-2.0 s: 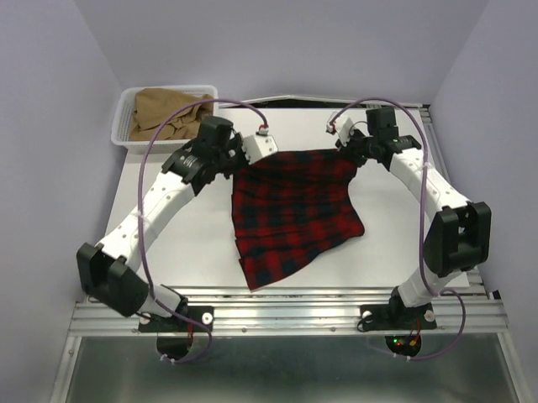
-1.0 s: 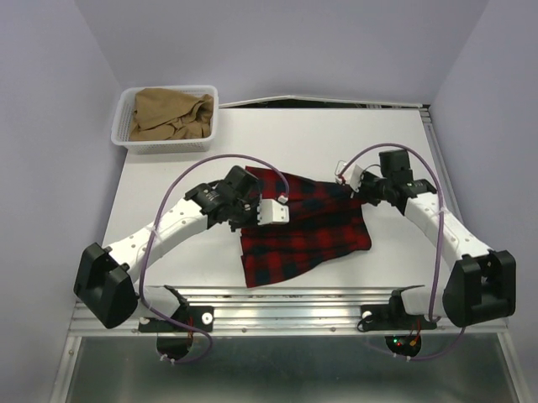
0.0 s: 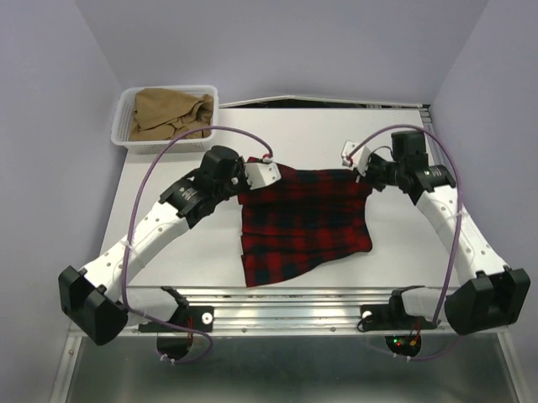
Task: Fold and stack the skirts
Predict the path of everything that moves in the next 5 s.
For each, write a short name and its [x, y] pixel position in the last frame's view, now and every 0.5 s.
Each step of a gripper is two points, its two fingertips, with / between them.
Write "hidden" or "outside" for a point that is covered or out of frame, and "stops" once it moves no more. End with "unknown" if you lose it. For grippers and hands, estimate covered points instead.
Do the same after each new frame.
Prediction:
red plaid skirt: [301, 220] [297, 229] [297, 229] [296, 228] [296, 228] [296, 228] [296, 229] [297, 232] [302, 234] [296, 232] [275, 221]
robot's left gripper: [236, 174]/[236, 174] [244, 214]/[244, 214] [237, 204]/[238, 223] [247, 186]/[253, 209] [249, 170]/[259, 187] [241, 156]/[254, 169] [235, 154]/[248, 167] [238, 161]/[249, 173] [263, 192]/[267, 202] [259, 202]/[265, 209] [251, 146]/[266, 156]
robot's right gripper: [361, 175]/[362, 174] [358, 218]/[359, 217] [367, 229]/[373, 201] [356, 197]/[366, 178] [329, 234]/[332, 217] [319, 236]/[320, 222] [315, 211]/[315, 211] [333, 253]/[333, 243] [325, 232]/[331, 209] [345, 243]/[353, 228] [310, 257]/[315, 242]

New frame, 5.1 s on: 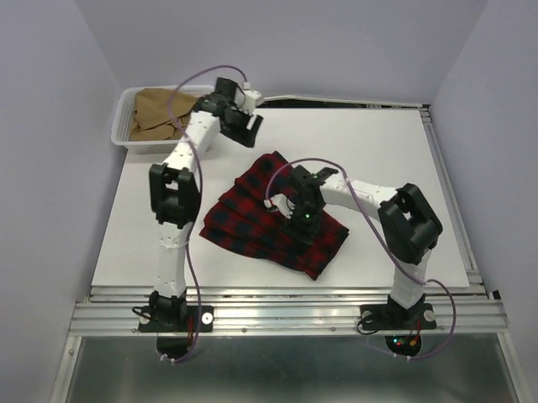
red plaid skirt: [272, 219] [272, 219] [282, 221] [303, 225] [303, 225] [301, 224] [297, 221] [297, 221] [295, 215] [293, 212] [294, 219]
robot's left gripper: [237, 137]/[254, 146] [200, 148]/[215, 153] [223, 179]/[235, 194] [272, 208]/[268, 235] [316, 260]/[300, 278] [306, 269]/[290, 285] [306, 262]/[294, 279] [316, 272]/[308, 281] [309, 271]/[309, 273] [296, 214]/[297, 216] [292, 230]/[292, 232]
robot's right gripper: [300, 252]/[305, 239] [279, 198]/[284, 184] [296, 200]/[302, 190] [317, 217]/[327, 206] [318, 233]/[325, 224] [310, 228]/[320, 222] [311, 198]/[323, 184] [307, 211]/[313, 203] [307, 213]/[314, 204] [310, 222]/[315, 215] [298, 180]/[305, 171]

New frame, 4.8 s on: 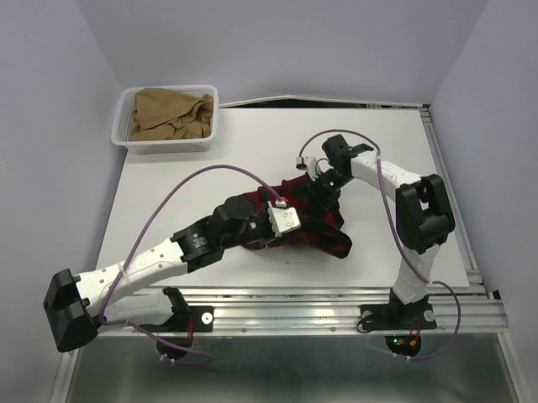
red plaid skirt: [294, 217] [293, 223] [283, 222] [277, 216] [277, 215] [278, 211] [278, 210] [278, 209] [278, 209] [278, 208] [291, 201]
robot's left gripper: [291, 222]/[292, 224] [286, 241]/[287, 243] [271, 225]/[272, 227] [260, 187]/[262, 188] [252, 189]/[253, 190] [251, 193]/[252, 193] [250, 193]/[251, 193] [251, 193]/[252, 193] [250, 193]/[252, 193] [245, 195]/[253, 195] [236, 158]/[257, 165]
robot's right gripper: [311, 217]/[317, 209] [291, 191]/[297, 183] [296, 202]/[298, 197] [297, 205]/[300, 200] [297, 205]/[300, 200] [310, 197]/[316, 188] [316, 157]/[329, 145] [281, 193]/[286, 190] [288, 206]/[294, 206] [289, 203]/[295, 204] [301, 197]/[309, 200]

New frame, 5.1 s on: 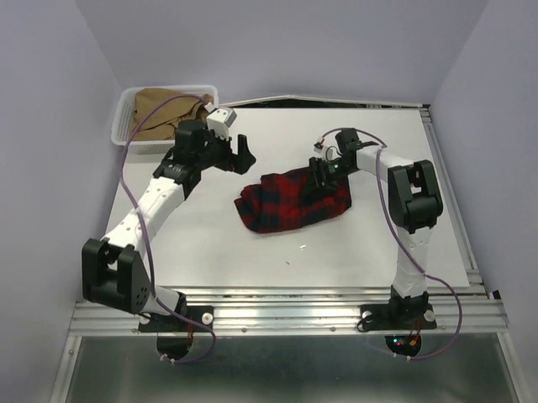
red plaid skirt: [293, 200] [296, 196] [296, 196] [299, 198] [306, 199] [308, 199] [308, 199] [312, 189] [346, 185] [359, 184] [353, 171]
robot's left gripper: [234, 151]/[255, 160] [240, 131]/[255, 140] [255, 148]/[264, 155] [262, 196]/[266, 201] [303, 208]/[307, 220] [259, 157]/[273, 174] [242, 157]/[258, 169] [233, 154]/[251, 164] [231, 155]/[249, 163] [230, 157]/[248, 165] [225, 158]/[246, 166]
robot's right gripper: [302, 195]/[311, 197] [315, 184]/[325, 182] [331, 218]/[339, 217] [327, 191]/[336, 189] [313, 162]/[324, 159] [310, 175]/[321, 165] [306, 206]/[309, 191] [309, 189]/[324, 184] [335, 149]/[360, 154] [352, 180]/[376, 169] [345, 190]/[368, 185]

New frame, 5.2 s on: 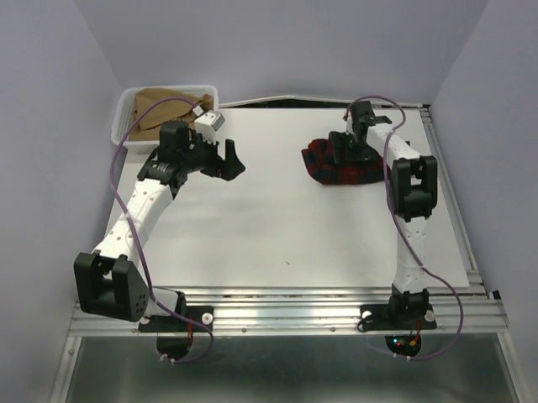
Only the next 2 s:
red plaid skirt: [349, 161] [369, 131] [375, 127] stops
robot's left gripper: [223, 160]/[245, 168] [222, 164]/[243, 171] [222, 165]/[243, 173] [213, 154]/[237, 162] [203, 160]/[228, 170]
robot's right gripper: [339, 166]/[363, 163] [357, 135]/[380, 134] [364, 130]/[387, 127] [383, 62]/[414, 58] [365, 191]/[390, 186]

